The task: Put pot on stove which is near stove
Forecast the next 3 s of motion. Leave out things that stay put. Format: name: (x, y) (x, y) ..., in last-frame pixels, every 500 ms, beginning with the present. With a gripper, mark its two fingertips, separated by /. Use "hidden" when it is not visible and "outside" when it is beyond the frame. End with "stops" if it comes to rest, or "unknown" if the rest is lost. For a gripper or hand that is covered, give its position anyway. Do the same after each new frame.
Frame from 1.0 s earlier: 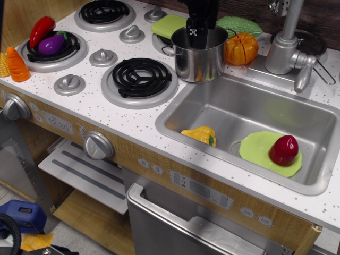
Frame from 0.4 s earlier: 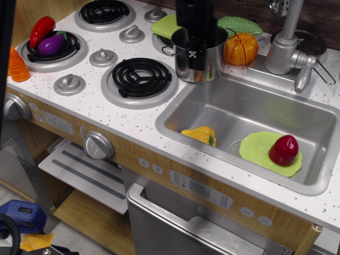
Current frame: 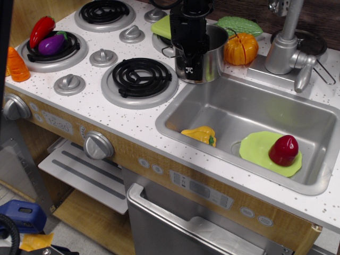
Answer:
stainless steel pot: (200, 54) (202, 55) (199, 51) (184, 43) (157, 47) (144, 53) (141, 55)
black robot gripper: (194, 79)/(200, 62) (194, 76)/(198, 68) (189, 73)/(192, 67) (175, 65)/(177, 59) (148, 70)/(150, 64) (134, 76)/(137, 70) (131, 78)/(134, 72)

